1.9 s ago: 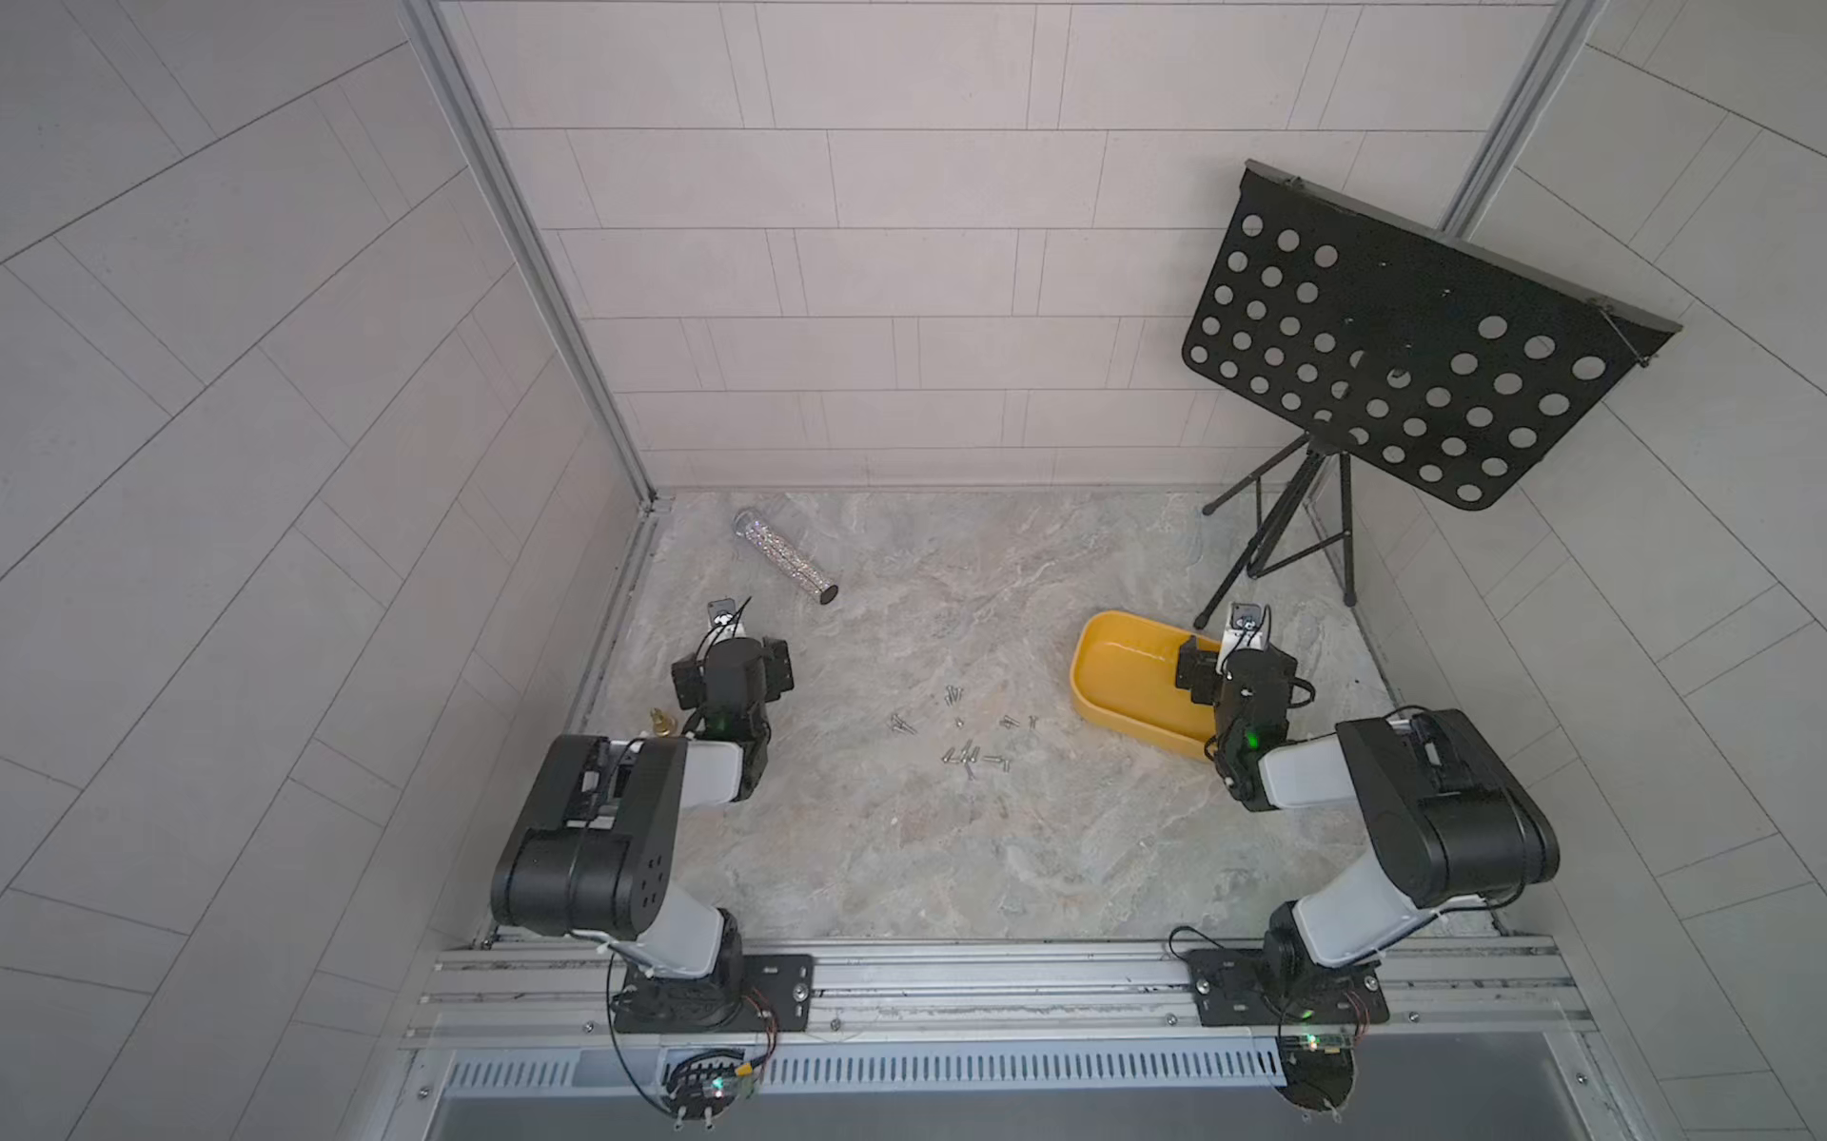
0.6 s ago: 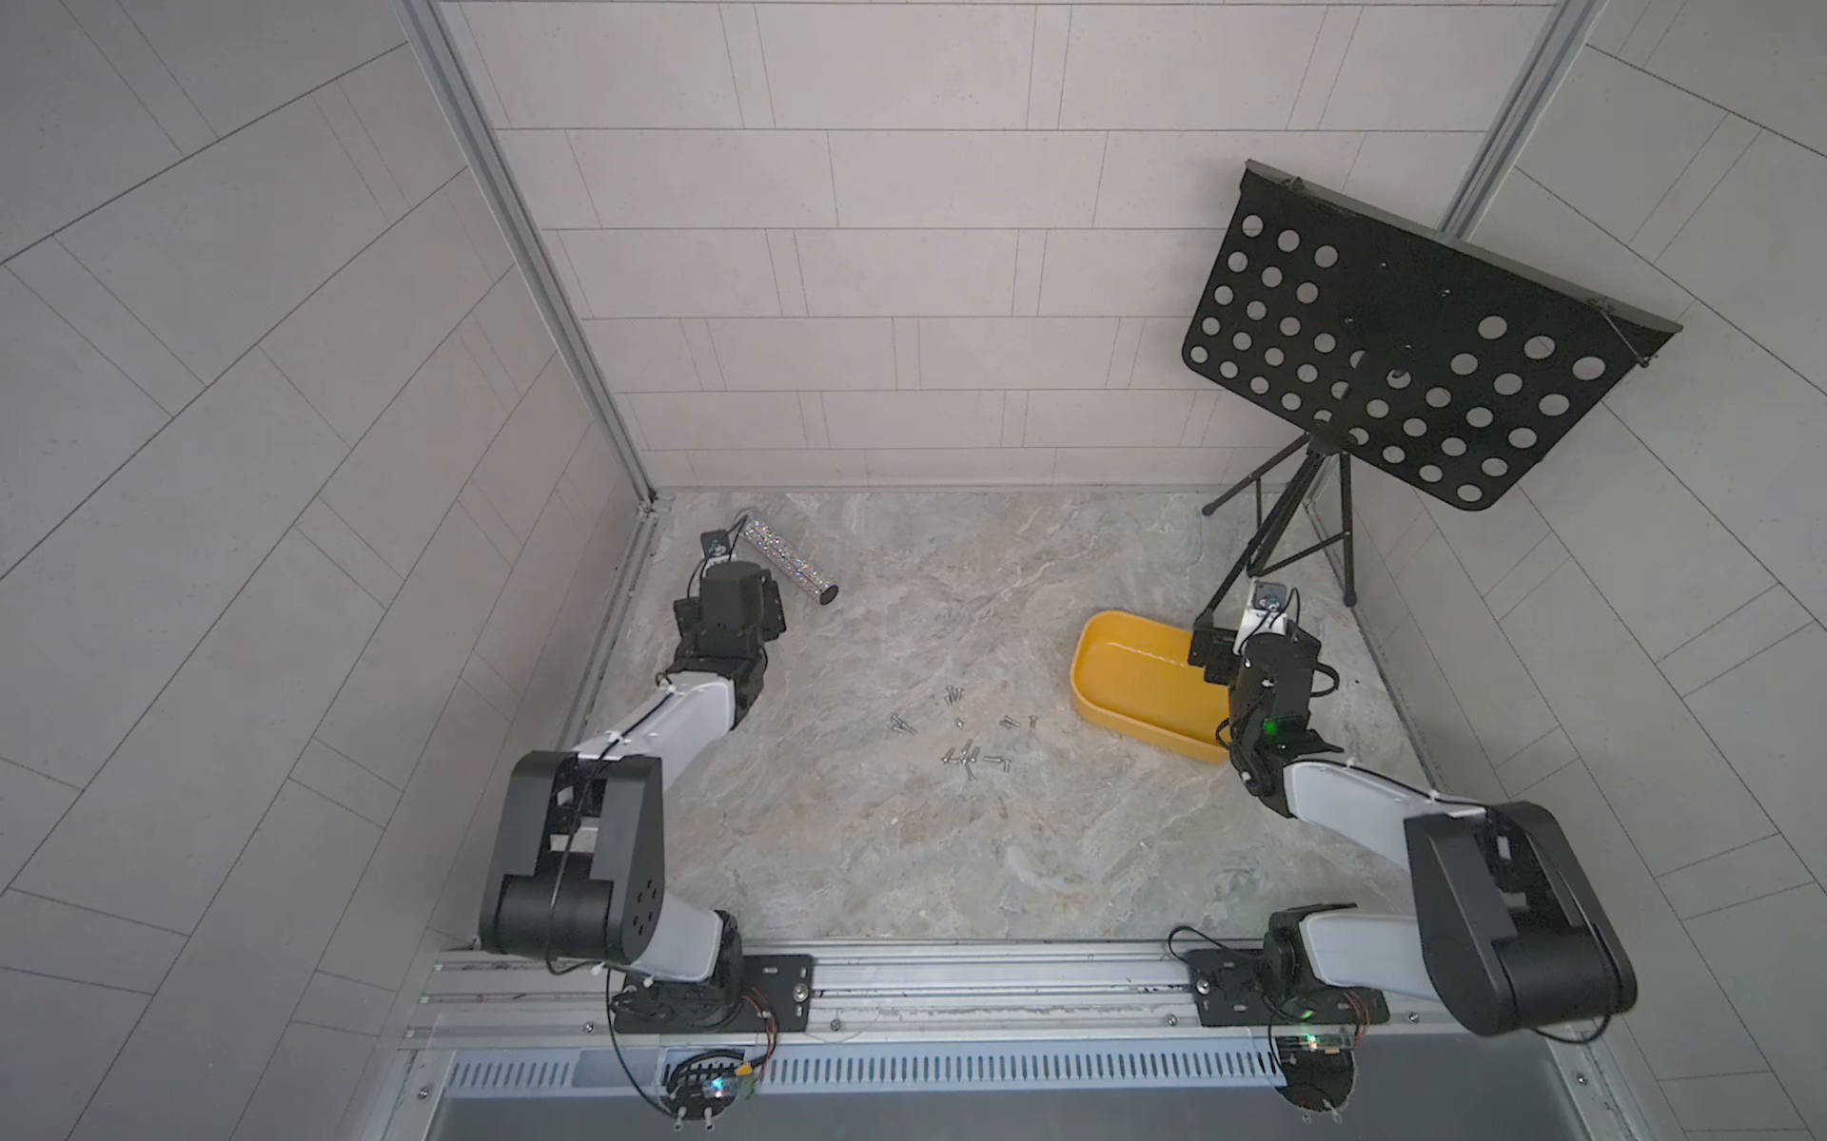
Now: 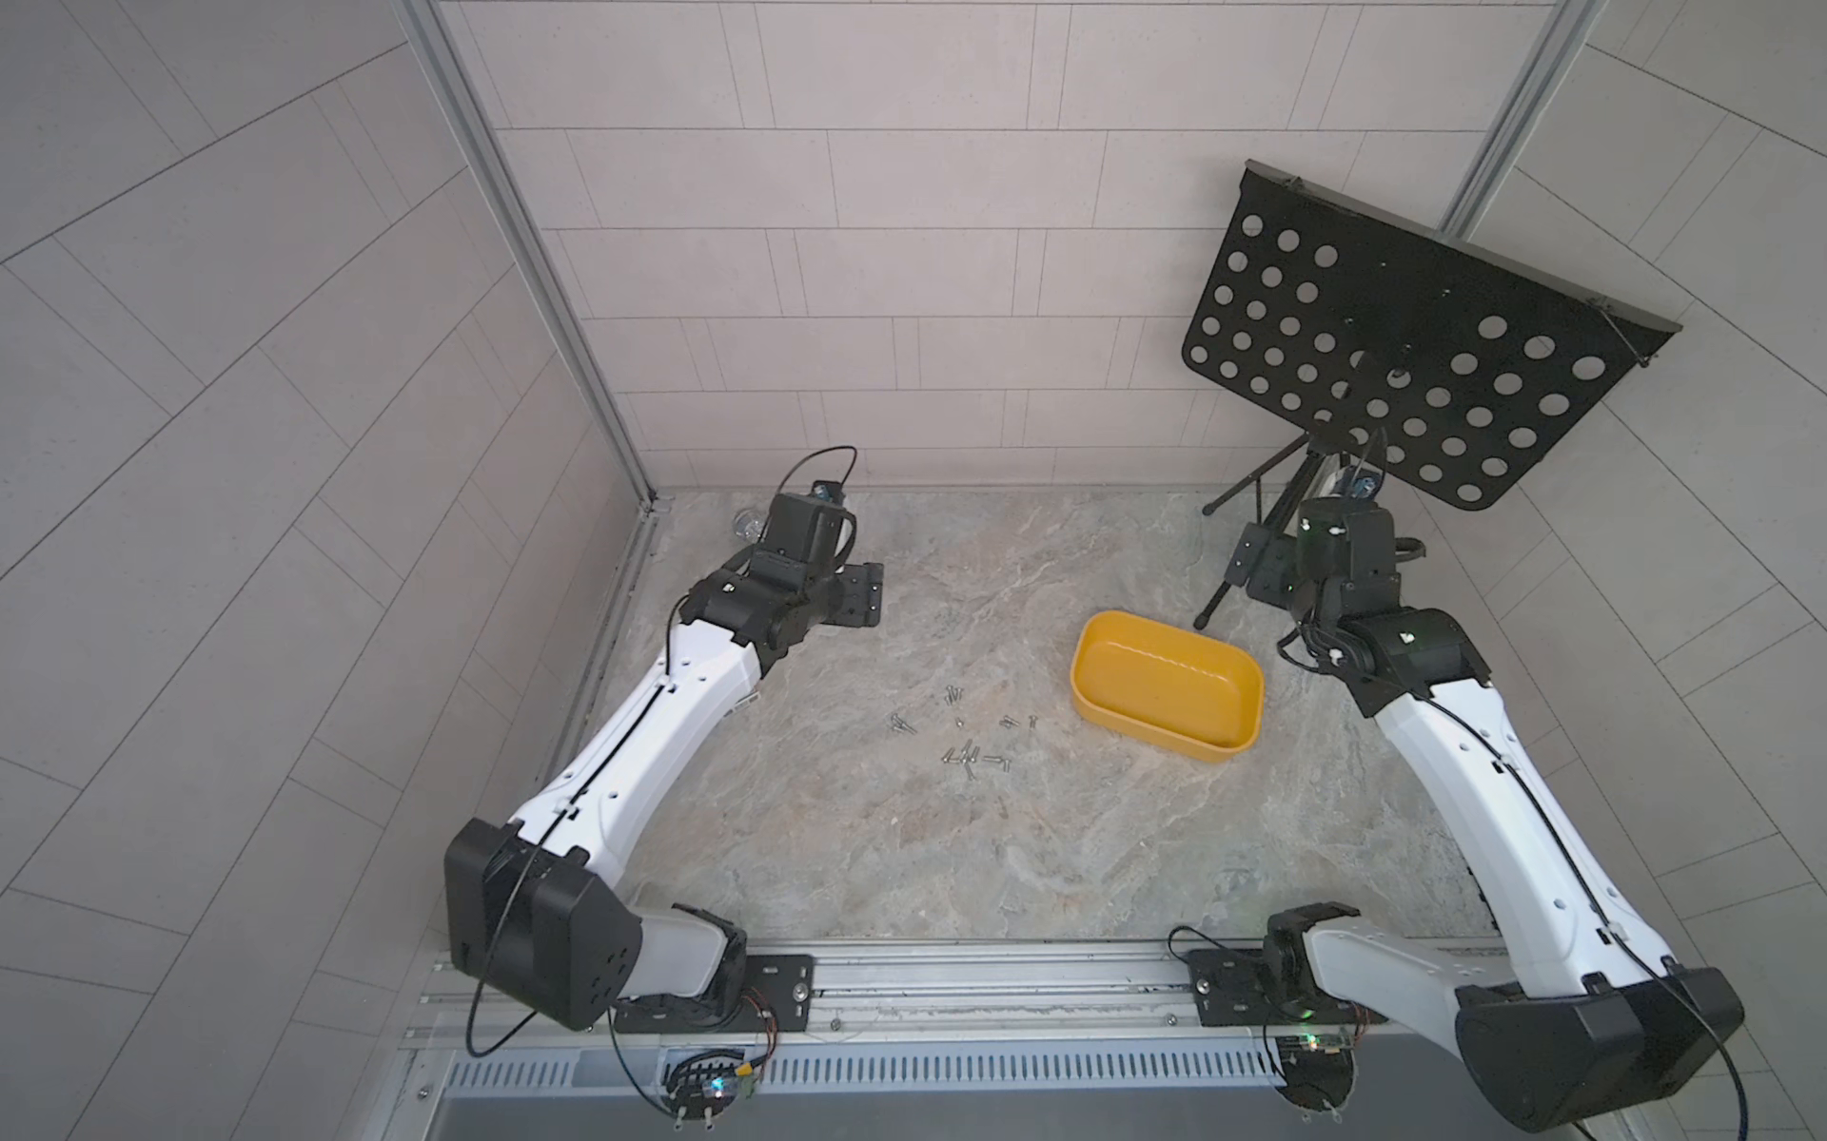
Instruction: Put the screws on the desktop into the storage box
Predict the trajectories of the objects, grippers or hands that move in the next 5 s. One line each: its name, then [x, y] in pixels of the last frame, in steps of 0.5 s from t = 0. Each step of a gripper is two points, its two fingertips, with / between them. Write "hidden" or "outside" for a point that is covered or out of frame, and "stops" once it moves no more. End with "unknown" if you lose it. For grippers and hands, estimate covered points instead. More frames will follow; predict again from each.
yellow storage box: [1165, 685] [1165, 685] [1165, 685] [1165, 685] [1168, 686] [1167, 688] [1162, 690] [1145, 691] [1076, 660] [959, 593] [927, 600]
left gripper: [833, 608]/[868, 608] [968, 667]/[999, 679] [1045, 665]/[1077, 679] [1078, 659]/[1109, 674] [1081, 651]/[1104, 663] [1080, 651]/[1095, 661] [1078, 658]/[1089, 665] [1065, 658]/[1073, 664] [997, 636]/[1006, 641] [881, 600]/[890, 601] [850, 606]/[858, 606]
right gripper: [1239, 573]/[1267, 585] [1247, 633]/[1273, 648] [1254, 639]/[1279, 654] [1254, 645]/[1280, 659] stops

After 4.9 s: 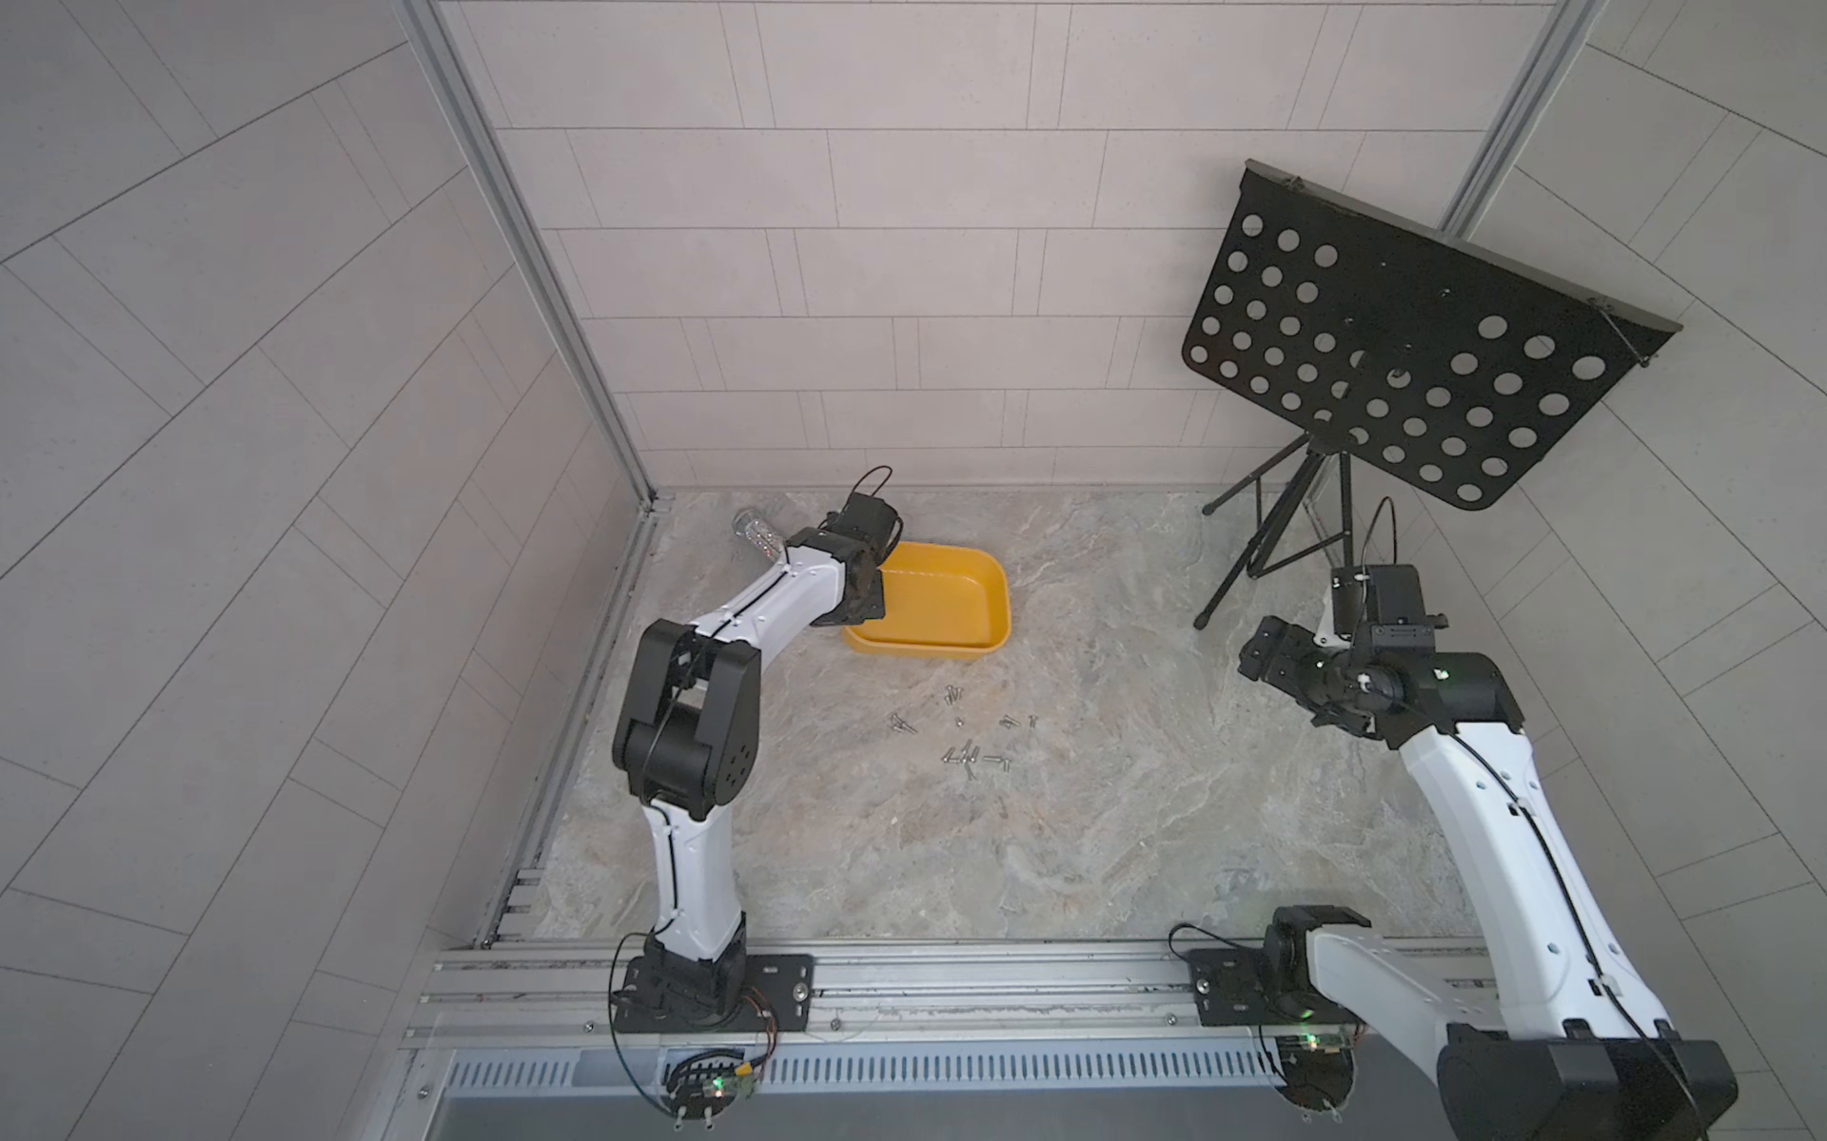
left gripper: [848, 605]/[856, 605] [856, 613]/[865, 613] [854, 621]/[873, 621] [816, 593]/[847, 593] [764, 666]/[796, 666] [755, 687]/[787, 687] stops
right gripper: [1250, 659]/[1276, 673] [1250, 659]/[1276, 673] [1245, 664]/[1271, 679] [1229, 673]/[1257, 684] [1155, 704]/[1183, 708] [1084, 709]/[1111, 711] [1038, 711]/[1064, 714] [1032, 717]/[1056, 720] [1031, 719]/[1048, 722] [1034, 721]/[1045, 722] [1029, 686]/[1038, 686]

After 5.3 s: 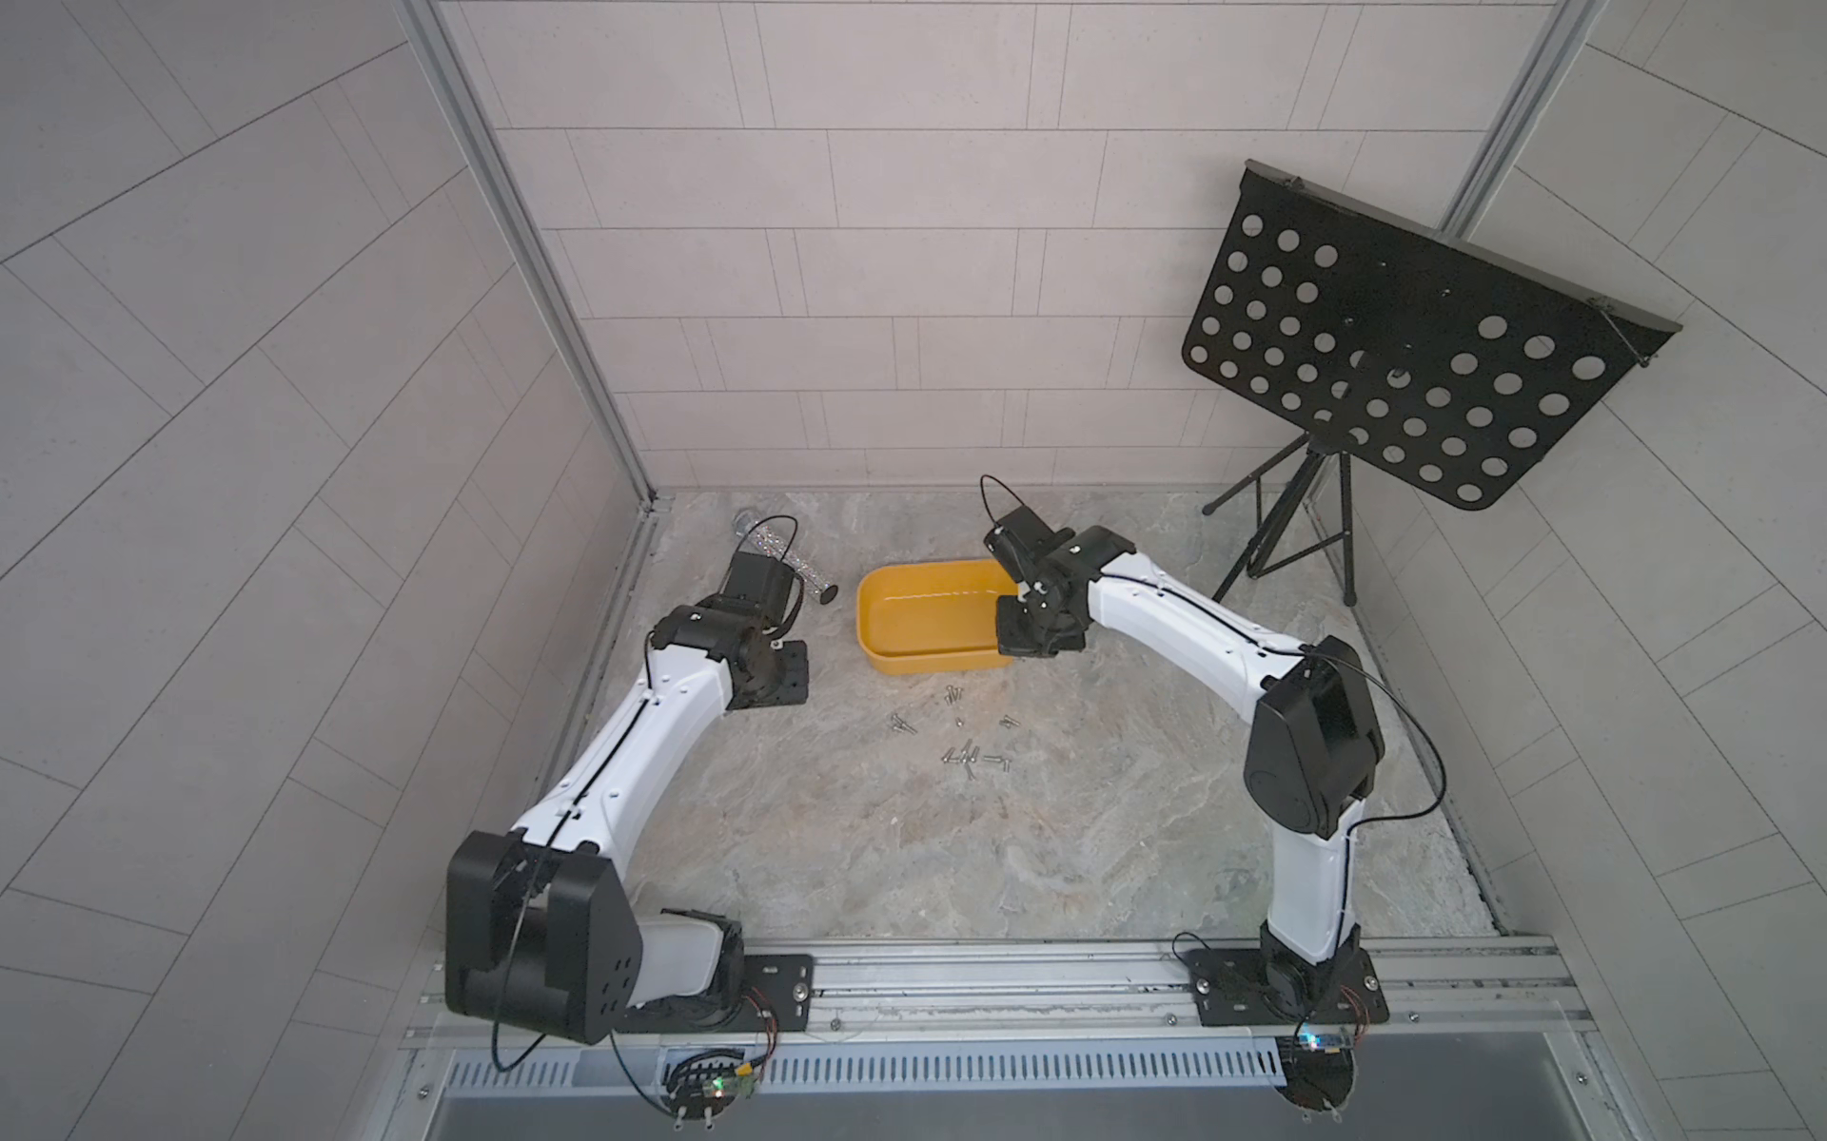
right gripper: [1022, 650]/[1031, 650] [979, 593]/[999, 593] [970, 596]/[990, 596] [984, 616]/[1004, 614] [1027, 667]/[1047, 664] [1041, 723]/[1061, 721] [1016, 744]/[1036, 741] [1007, 757]/[1027, 754] [999, 770]/[1019, 767] stops

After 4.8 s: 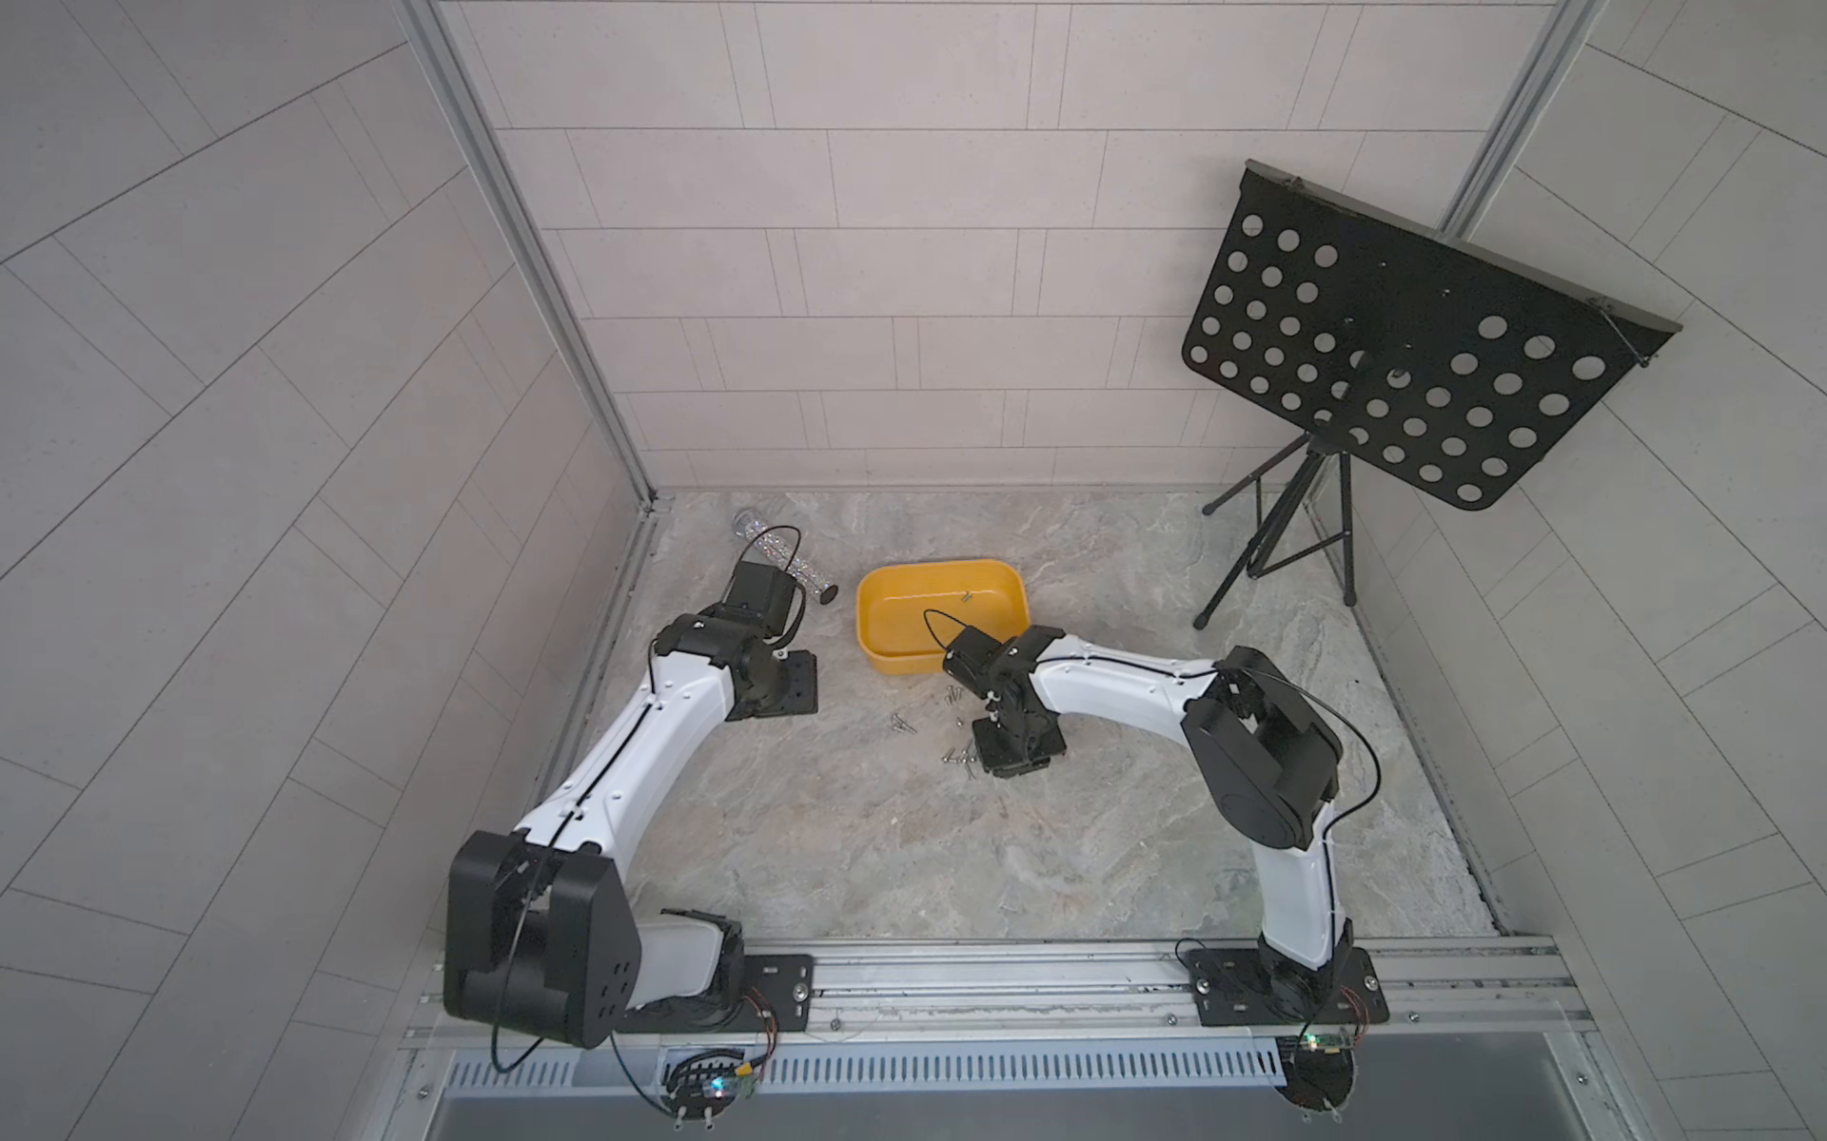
left gripper: [768, 702]/[799, 702] [768, 702]/[799, 702] [768, 702]/[799, 702] [768, 702]/[799, 702] [768, 702]/[799, 702] [768, 702]/[799, 702] [768, 702]/[799, 702] [768, 702]/[799, 702] [768, 702]/[799, 702] [768, 702]/[799, 702] [816, 722]/[848, 725]
right gripper: [999, 770]/[1013, 767] [1002, 767]/[1011, 767] [1004, 760]/[1012, 760] [1005, 730]/[1013, 730] [992, 672]/[1000, 672] [958, 626]/[967, 626] [939, 610]/[948, 610] [935, 621]/[944, 621] [928, 625]/[948, 625] [936, 599]/[956, 599] [1068, 608]/[1088, 605]

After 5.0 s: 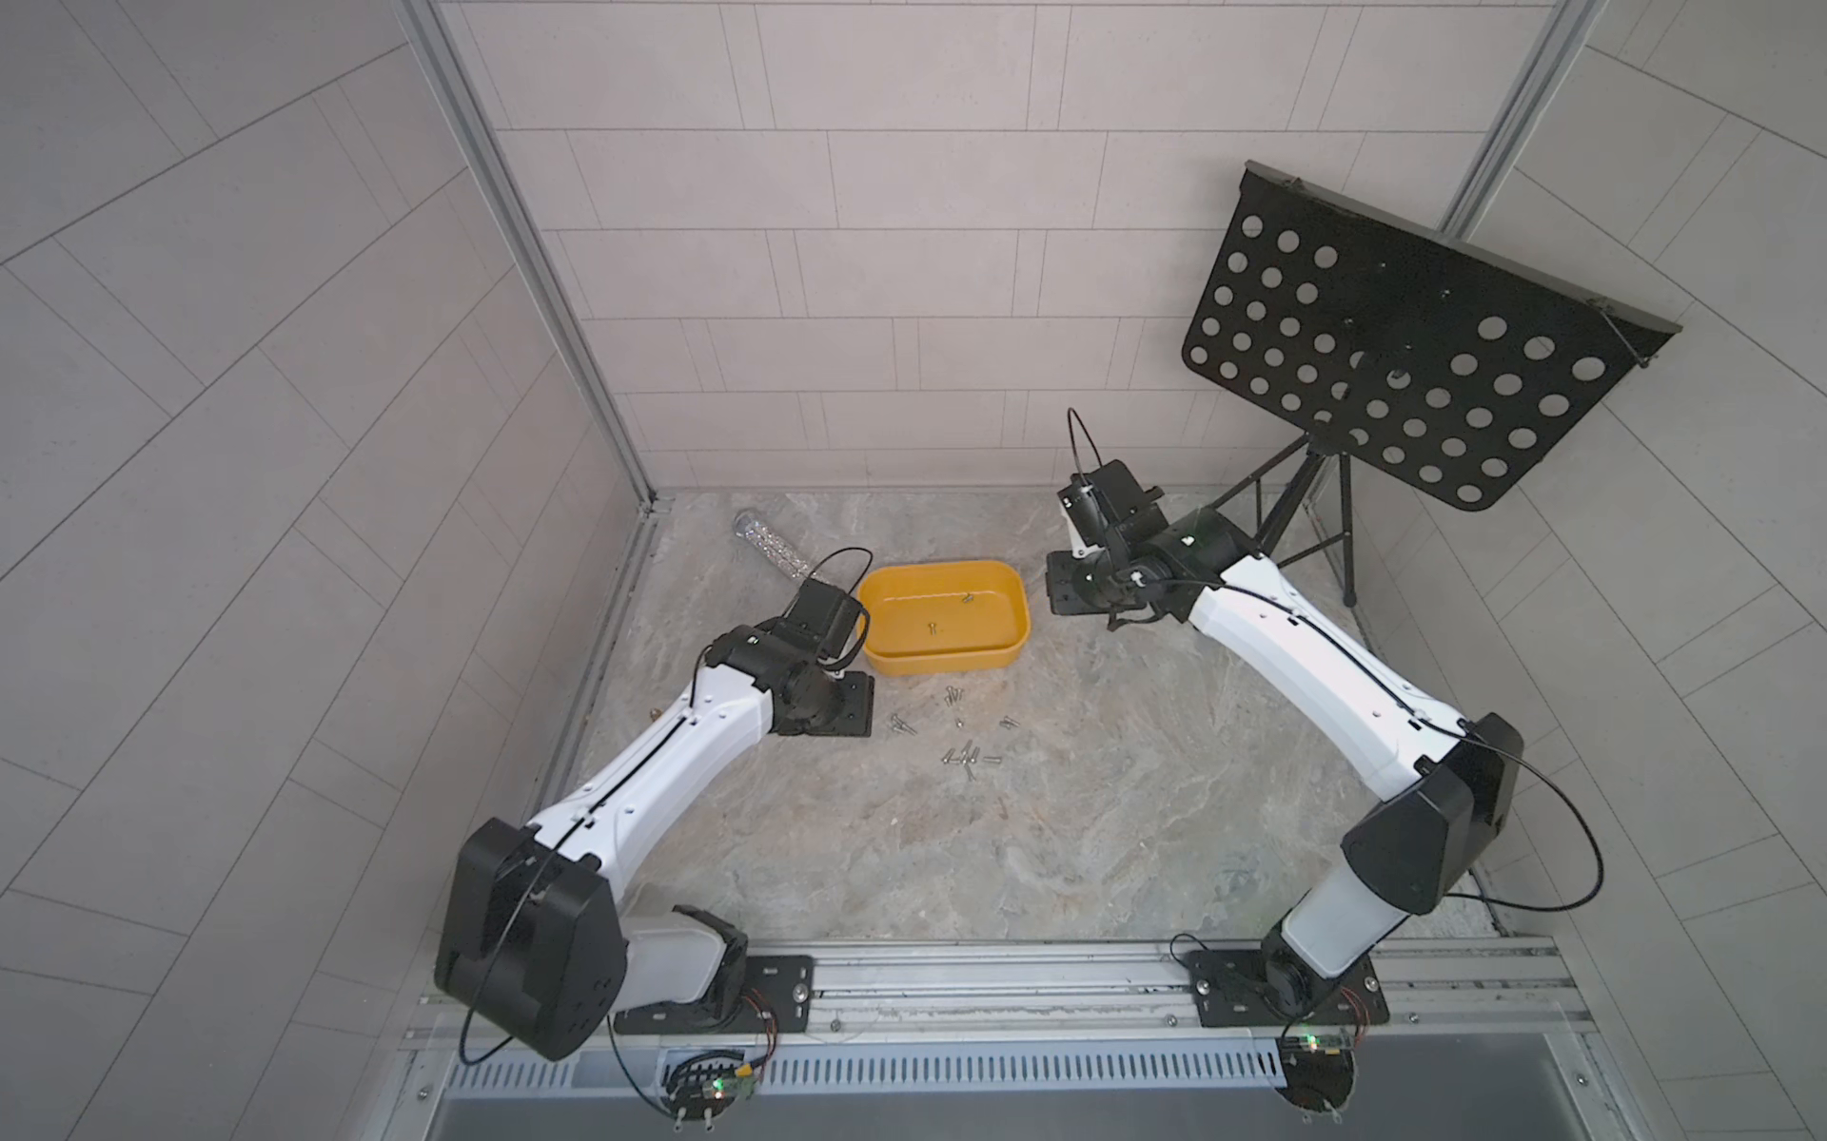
left gripper: [816, 722]/[848, 725] [873, 727]/[902, 733] [885, 716]/[911, 722] [888, 722]/[911, 727] [890, 724]/[913, 727] [893, 725]/[913, 727] [898, 725]/[911, 727] stops
right gripper: [1068, 608]/[1088, 605] [1156, 679]/[1176, 679] [1153, 690]/[1173, 690] stops

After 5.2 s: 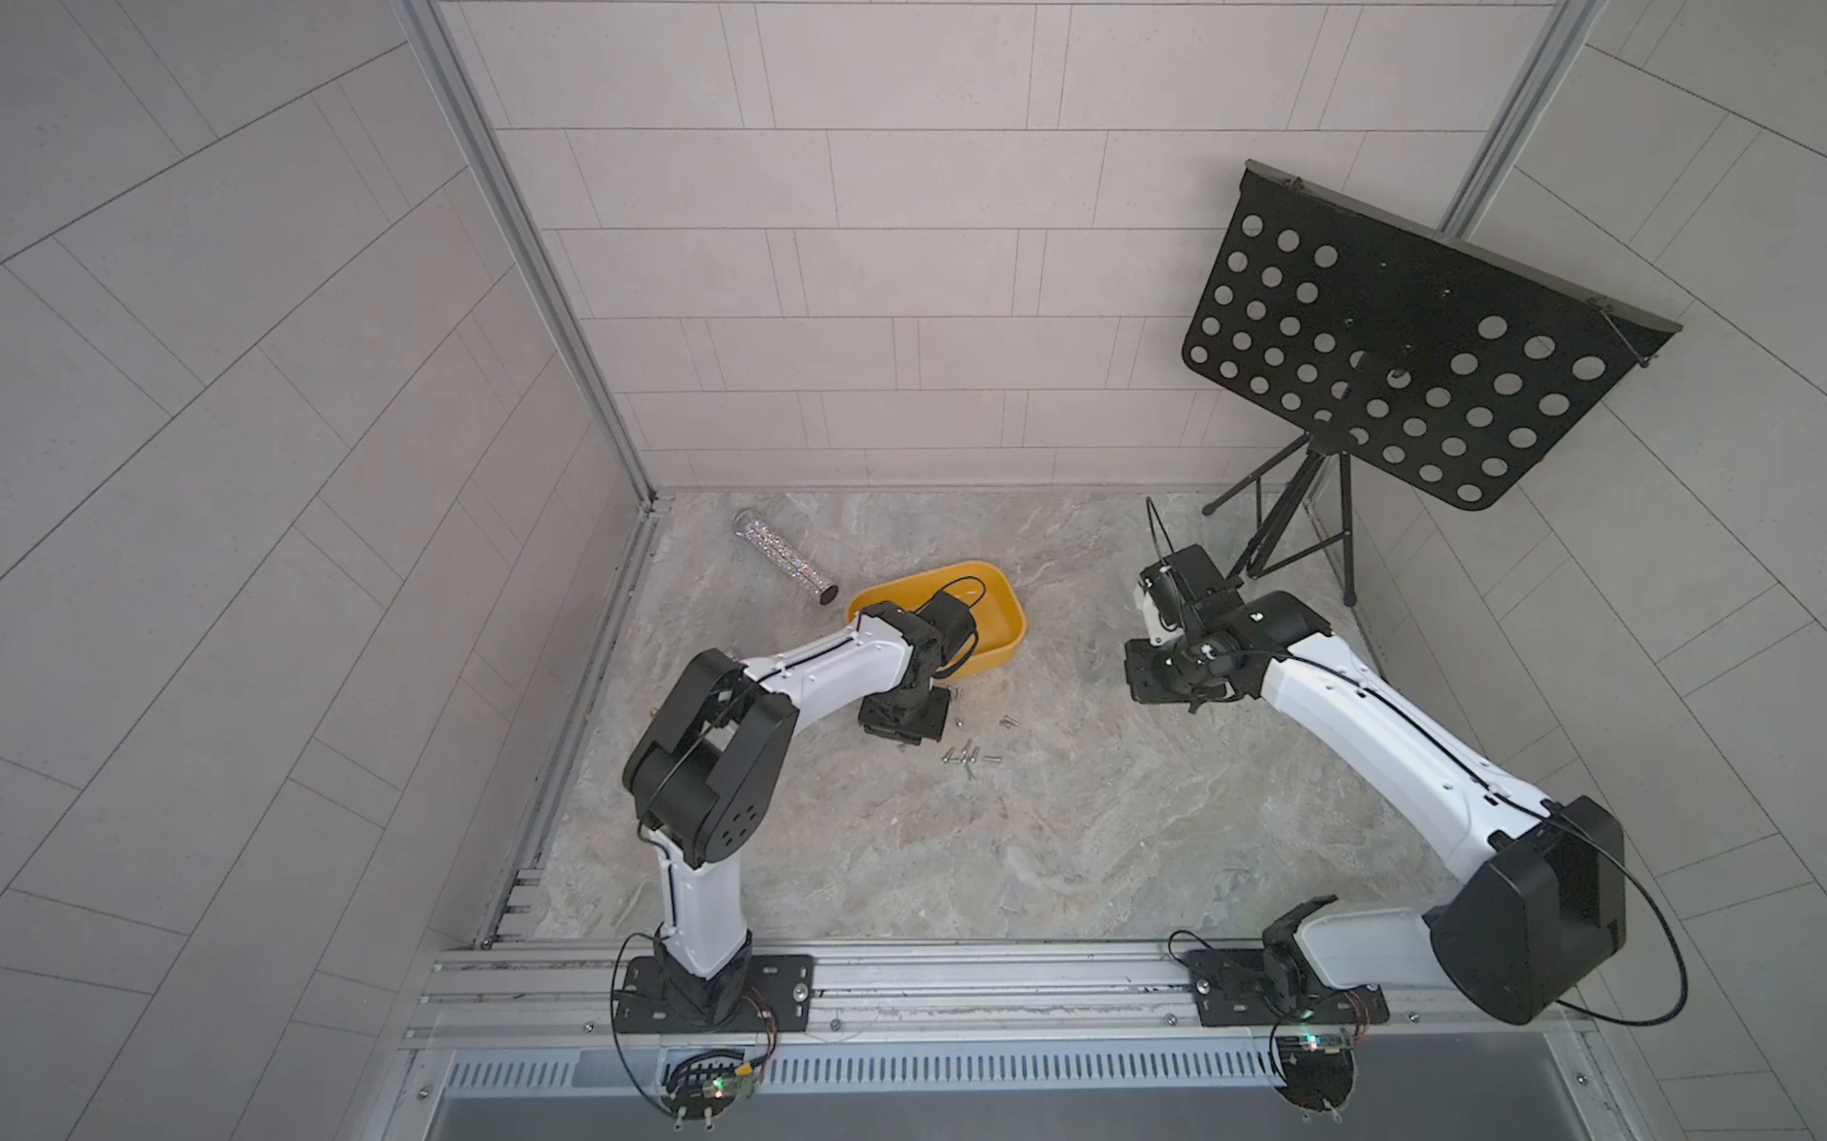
small metal screw: hidden hidden hidden hidden hidden hidden [919, 653] [919, 653] [924, 651] [951, 645] [965, 642]
left gripper: [902, 733]/[911, 736] [891, 710]/[899, 713] [907, 667]/[918, 670] [914, 634]/[929, 637] [888, 638]/[907, 641] [863, 642]/[885, 644] [843, 646]/[868, 648] [847, 652]/[870, 652] [859, 637]/[871, 637] [873, 616]/[882, 616] [876, 610]/[894, 610]

